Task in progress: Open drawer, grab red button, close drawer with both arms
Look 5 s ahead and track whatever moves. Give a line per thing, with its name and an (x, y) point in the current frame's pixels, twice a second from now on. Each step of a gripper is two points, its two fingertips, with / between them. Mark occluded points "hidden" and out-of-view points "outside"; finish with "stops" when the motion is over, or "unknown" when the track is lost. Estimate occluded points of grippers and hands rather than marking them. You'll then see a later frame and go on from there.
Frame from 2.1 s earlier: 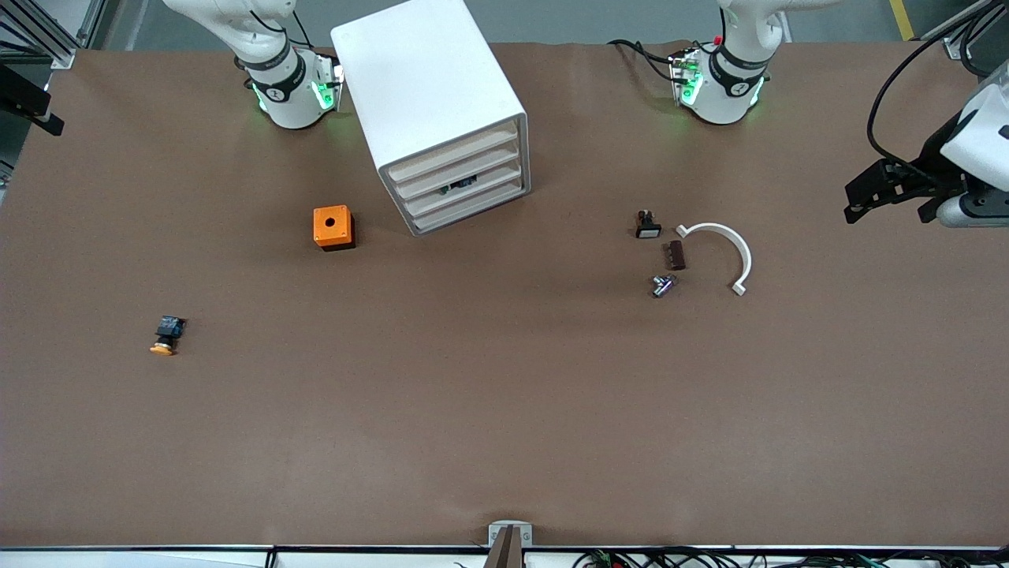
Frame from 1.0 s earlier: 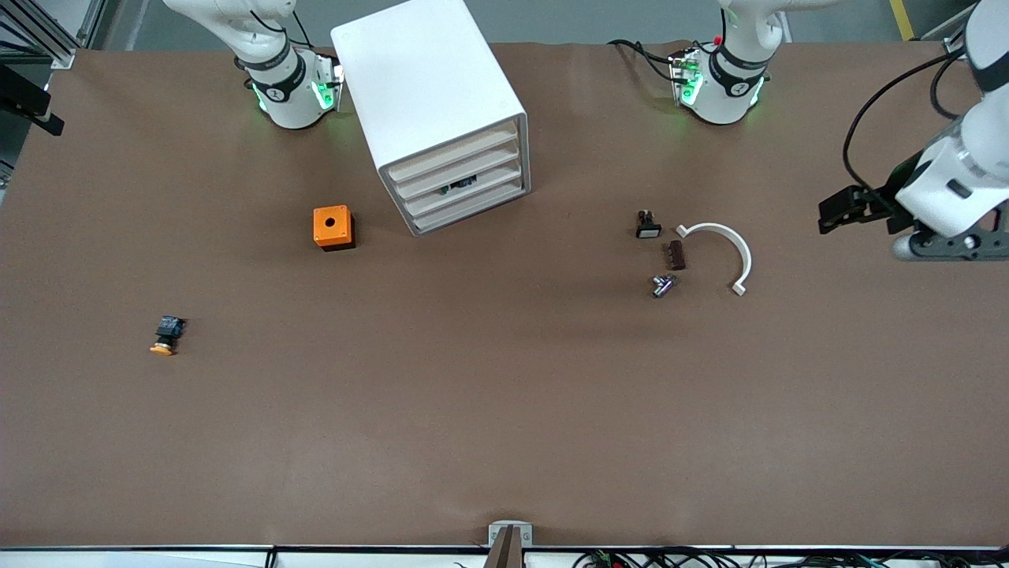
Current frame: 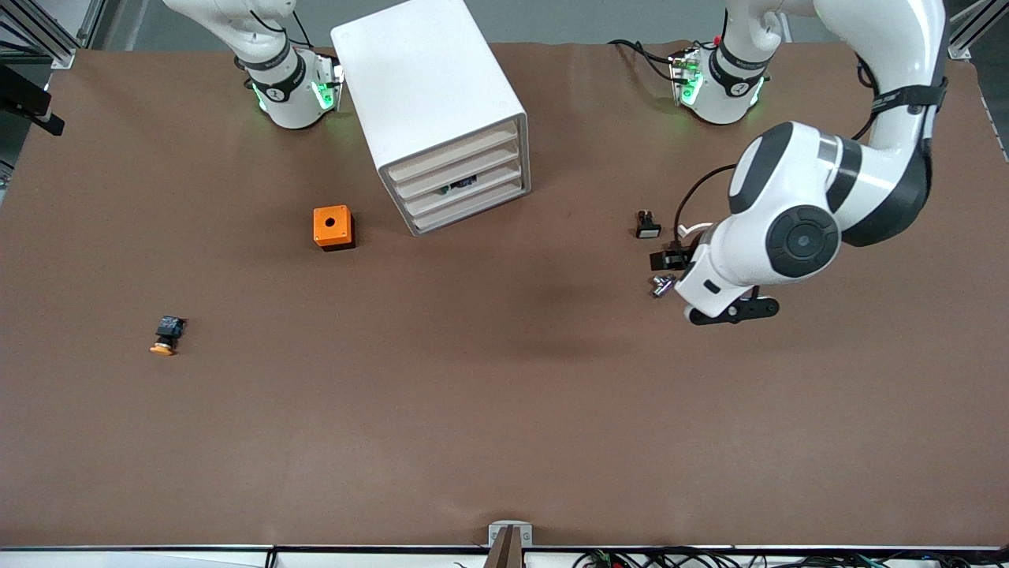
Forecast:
robot's left gripper: (662, 262)/(713, 255) (614, 260)/(660, 244) (575, 269)/(613, 242) (552, 267)/(580, 230) (534, 261)/(547, 218) (510, 247)/(514, 205) (498, 218)/(499, 181) (498, 191)/(499, 160) (497, 170)/(498, 149) (491, 158)/(492, 142) (491, 152)/(491, 146)

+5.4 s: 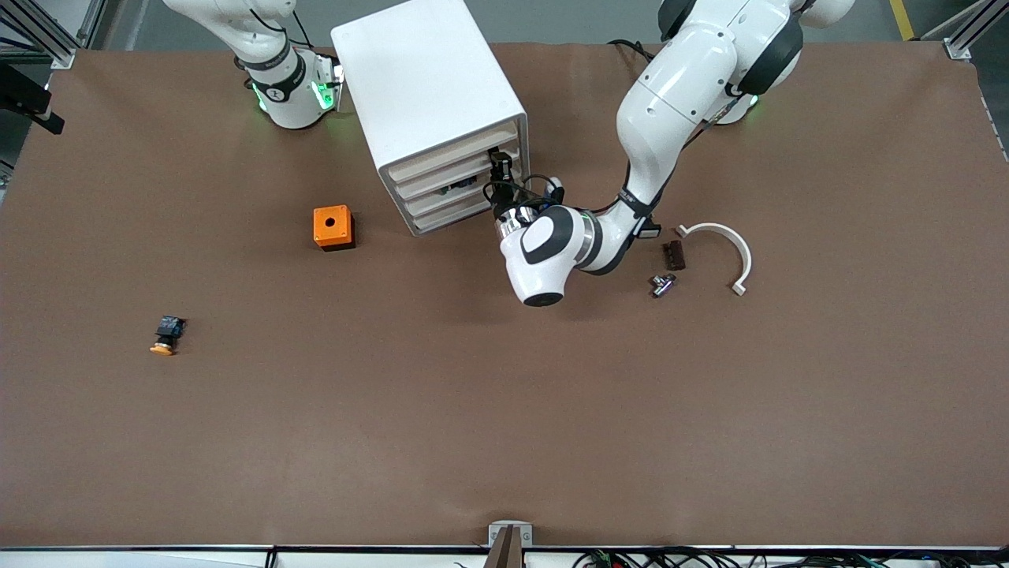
white drawer: (443, 134) (452, 154) (462, 174) (470, 190) (473, 198) stops
red push button: hidden (464, 175) (470, 187) (478, 203) (481, 210) stops
robot's left gripper: (491, 151)/(491, 148) (498, 165)/(498, 161) (512, 193)/(512, 189) (518, 207)/(519, 202) (525, 217)/(525, 210) (526, 239)/(531, 209) (524, 266)/(541, 228) (537, 294)/(562, 253) (560, 305)/(595, 273) (591, 329)/(631, 303) (601, 336)/(646, 315)
robot's right gripper: outside/(63, 129) outside/(63, 129) outside/(63, 129) outside/(63, 129) outside/(61, 129) (26, 165)/(89, 167) (41, 208)/(97, 213) (38, 212)/(92, 223) (137, 212)/(180, 241) (268, 207)/(307, 242) (398, 199)/(433, 235)

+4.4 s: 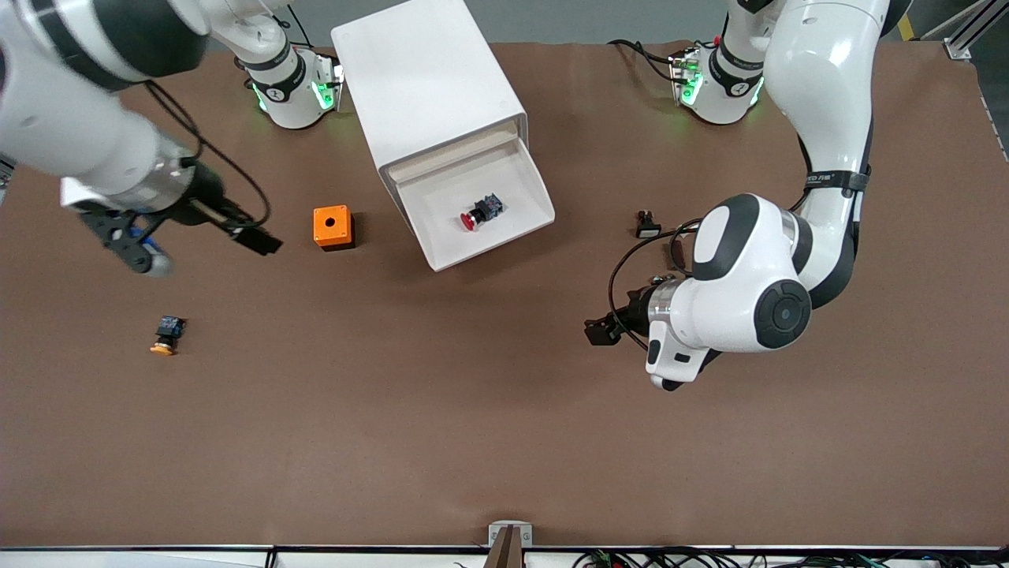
robot's left gripper: (588, 325)/(627, 298) (597, 333)/(641, 311) (592, 347)/(639, 329) stops
robot's right gripper: (234, 212)/(273, 245) (380, 196)/(415, 231) (430, 201)/(465, 234) (446, 198)/(479, 230) (458, 202)/(489, 234) (462, 197)/(493, 228) (467, 194)/(497, 224) (471, 197)/(501, 227) (473, 196)/(502, 226) (478, 202)/(498, 223) (483, 208)/(495, 222)

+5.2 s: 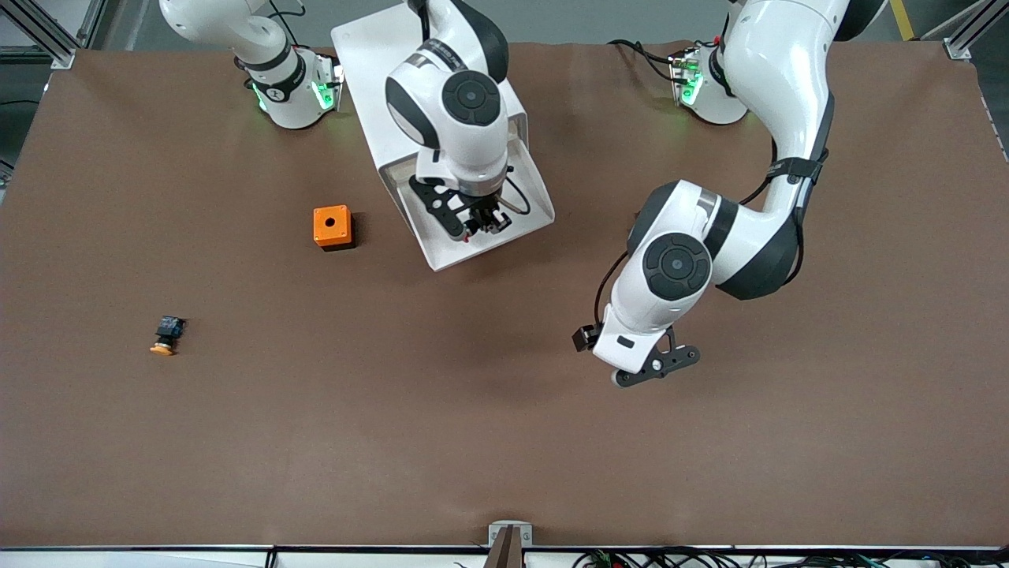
white drawer: (473, 199) (473, 199) (473, 199) (473, 199) (473, 199) (472, 197) (466, 182) (455, 161) (445, 139) stops
red push button: (476, 224) (372, 262) (259, 297) (221, 312) (182, 328) (180, 335) (190, 335) (197, 335) (199, 336) stops
robot's left gripper: (589, 344)/(636, 328) (580, 340)/(625, 322) (567, 328)/(610, 310) (534, 299)/(578, 286) (509, 278)/(553, 267) (494, 262)/(537, 253) (476, 242)/(519, 235) (456, 218)/(498, 212) (445, 197)/(487, 192) stops
robot's right gripper: (476, 213)/(489, 227) (382, 248)/(399, 262) (210, 277)/(230, 285) (170, 295)/(189, 299) (166, 311)/(184, 314) (178, 325)/(196, 328) (188, 325)/(205, 328) (195, 324)/(211, 327) (195, 328)/(212, 331) (198, 329)/(215, 331) (186, 329)/(219, 334)

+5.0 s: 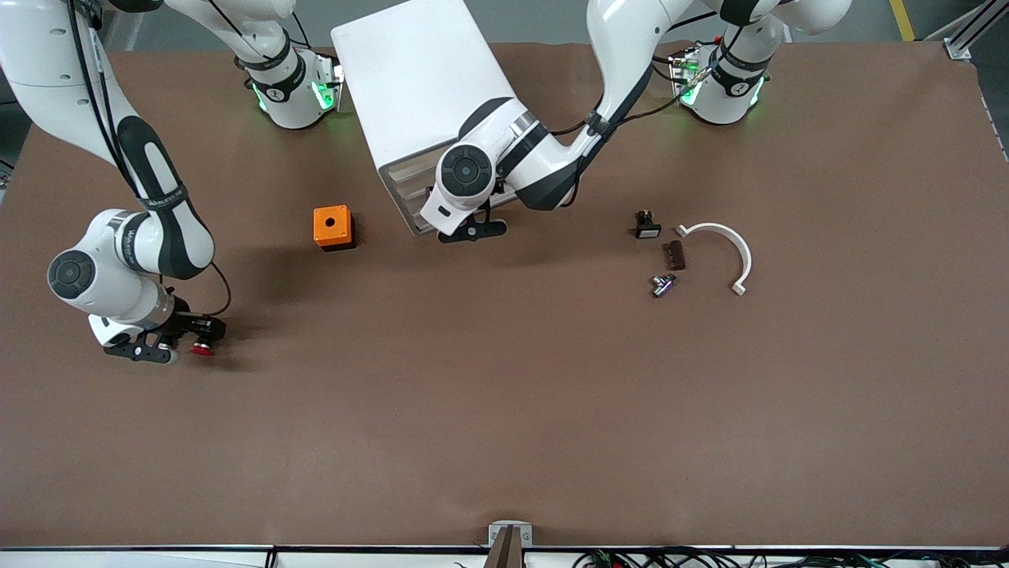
robot's left gripper: (443, 197)/(485, 191) (463, 233)/(506, 222) (509, 280)/(551, 262) (546, 307)/(587, 286) (583, 328)/(625, 307) (651, 325)/(698, 313) (723, 289)/(773, 287) (801, 248)/(856, 249) (819, 251)/(875, 250) (826, 254)/(884, 254) (831, 254)/(891, 254)
robot's right gripper: (187, 329)/(219, 334) (167, 327)/(208, 333) (132, 293)/(177, 300) (73, 238)/(125, 247) (70, 223)/(127, 229) (70, 224)/(127, 230) (65, 225)/(123, 230) (13, 201)/(76, 209) (13, 178)/(77, 185) (10, 169)/(75, 176) (14, 138)/(78, 145)

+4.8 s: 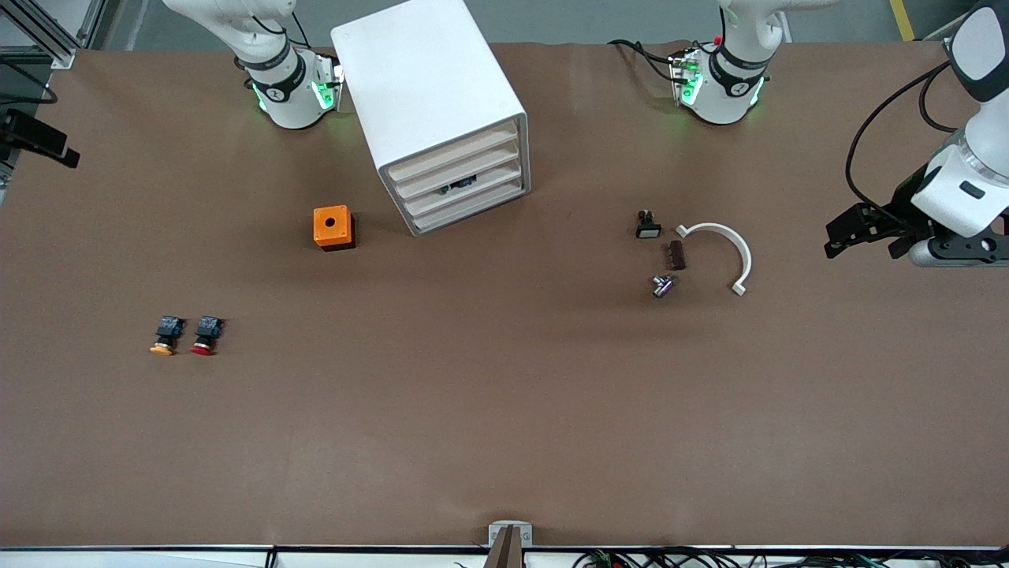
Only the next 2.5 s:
robot's left gripper: (829, 254)/(889, 254) (838, 252)/(899, 251) (865, 250)/(927, 246) (864, 239)/(928, 236) (867, 222)/(933, 220) (874, 220)/(941, 217)
robot's right gripper: (14, 153)/(78, 160) (13, 133)/(77, 140) (11, 139)/(75, 146) (8, 145)/(72, 151) stops

